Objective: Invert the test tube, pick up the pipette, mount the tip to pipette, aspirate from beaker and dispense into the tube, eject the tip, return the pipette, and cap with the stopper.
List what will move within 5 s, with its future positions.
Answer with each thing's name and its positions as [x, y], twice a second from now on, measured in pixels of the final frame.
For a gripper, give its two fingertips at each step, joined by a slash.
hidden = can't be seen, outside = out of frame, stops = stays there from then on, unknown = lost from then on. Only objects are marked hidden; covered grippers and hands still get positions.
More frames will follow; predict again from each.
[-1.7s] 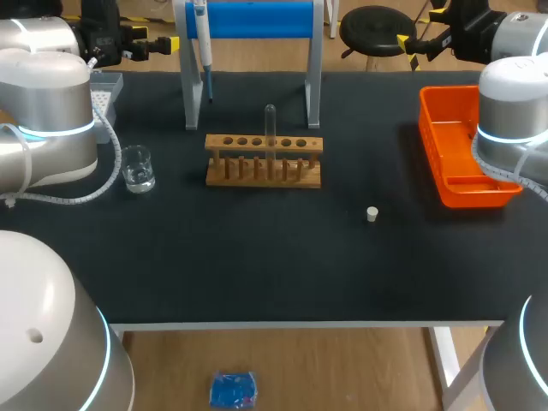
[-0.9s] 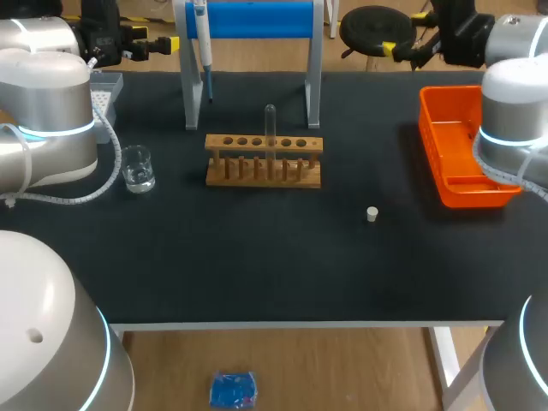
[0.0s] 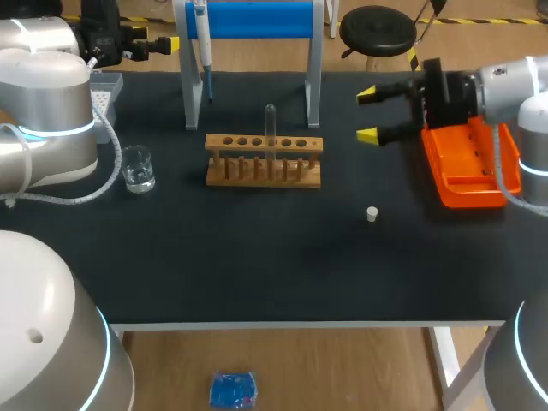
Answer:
robot's left gripper: [149, 31]/[177, 40] [149, 31]/[177, 40] [185, 47]/[207, 71] [207, 64]/[226, 92] [210, 72]/[228, 103] [215, 103]/[235, 134] [214, 110]/[236, 138] stops
robot's right gripper: [355, 134]/[355, 102] [337, 149]/[334, 116] [337, 149]/[334, 116] [336, 149]/[333, 115] [337, 149]/[334, 115] [337, 149]/[334, 115] [337, 149]/[334, 115] [333, 148]/[329, 115] [297, 135]/[290, 102] [277, 126]/[271, 96] [267, 132]/[261, 102]

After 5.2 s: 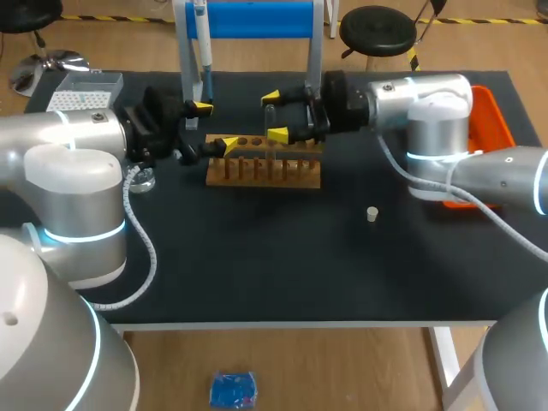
clear glass test tube: [271, 139] [270, 136] [270, 135] [270, 134] [270, 129] [271, 125] [272, 122] [272, 117] [272, 113] [274, 98] [272, 88]
robot's right gripper: [265, 133]/[259, 104] [256, 124]/[254, 115] [256, 122]/[255, 116] [255, 120]/[254, 114] [256, 116]/[254, 109] [256, 111]/[255, 104] [259, 107]/[258, 100] [258, 104]/[257, 97] [258, 94]/[257, 87] [258, 76]/[257, 69] [258, 74]/[257, 67]

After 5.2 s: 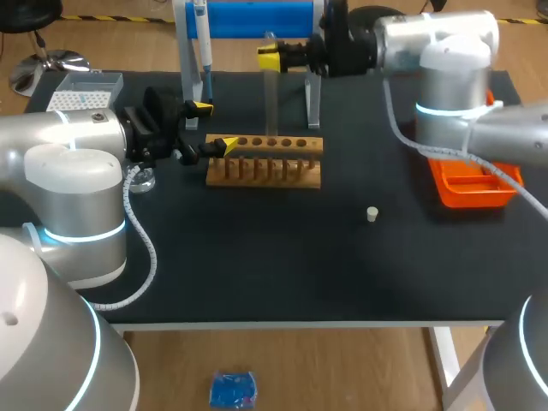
clear glass test tube: [271, 85] [275, 86] [279, 88] [283, 90] [289, 100] stops
robot's left gripper: [214, 110]/[236, 138] [214, 110]/[236, 138] [213, 110]/[236, 138] [214, 110]/[236, 138] [214, 110]/[236, 138] [214, 110]/[236, 138] [228, 96]/[248, 132] [238, 91]/[252, 137] [244, 83]/[251, 131] [257, 95]/[250, 135] [270, 102]/[251, 123]
robot's right gripper: [254, 59]/[254, 55] [248, 49]/[247, 51] [252, 45]/[251, 50] [267, 54]/[266, 63] [270, 66]/[270, 75] stops

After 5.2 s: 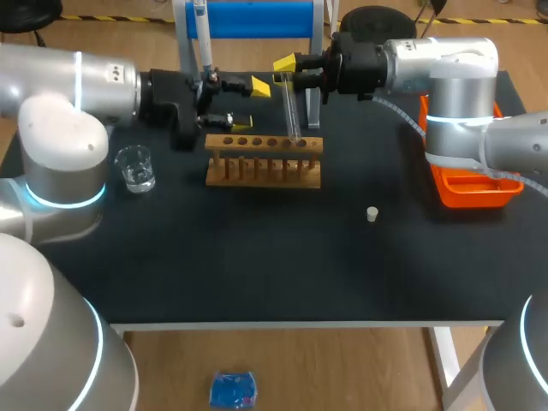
robot's left gripper: [269, 96]/[252, 122] [272, 94]/[264, 130] [269, 88]/[269, 130] [281, 85]/[279, 126] [299, 86]/[295, 127] [301, 99]/[299, 117] [301, 105]/[300, 113] stops
robot's right gripper: [271, 68]/[270, 77] [271, 68]/[270, 77] [271, 68]/[270, 77] [271, 68]/[270, 77] [271, 68]/[270, 77] [271, 68]/[270, 77] [271, 67]/[270, 76] [272, 55]/[270, 89] [290, 54]/[285, 83] [335, 72]/[327, 78] [331, 91]/[329, 74]

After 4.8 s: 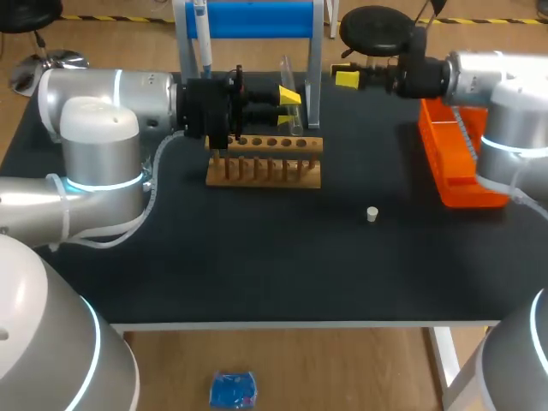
clear glass test tube: [291, 96] [291, 96] [291, 96] [291, 96] [291, 96] [291, 96] [290, 95] [286, 89] [280, 77] [275, 76] [270, 75]
robot's left gripper: [301, 103]/[299, 112] [301, 103]/[299, 112] [301, 103]/[299, 112] [301, 103]/[299, 112] [301, 103]/[299, 112] [301, 103]/[299, 112] [301, 103]/[299, 112] [297, 90]/[296, 99] [290, 66]/[290, 78] [288, 64]/[289, 76] [268, 52]/[270, 60]
robot's right gripper: [333, 77]/[328, 70] [342, 101]/[340, 84] [342, 107]/[335, 85] [330, 127]/[327, 98] [325, 134]/[327, 105] stops

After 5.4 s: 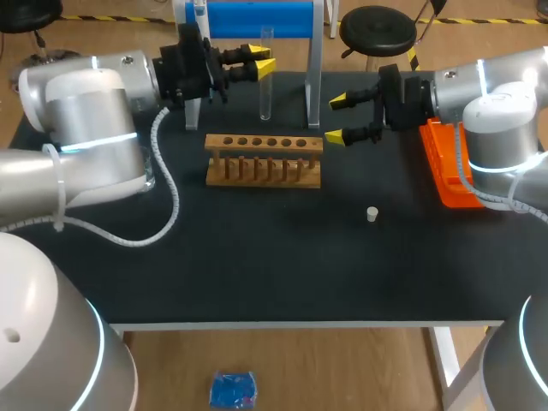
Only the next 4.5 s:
clear glass test tube: [266, 74] [264, 71] [262, 68] [263, 73] [265, 78] [266, 84] [266, 85] [267, 89] [268, 93] [269, 96]
robot's left gripper: [272, 53]/[275, 60] [261, 49]/[264, 55] [265, 44]/[267, 49] [268, 52]/[270, 57] [270, 63]/[272, 68] [270, 64]/[272, 69] [270, 64]/[272, 69] [272, 69]/[274, 74] [273, 76]/[275, 82] [275, 77]/[276, 83]

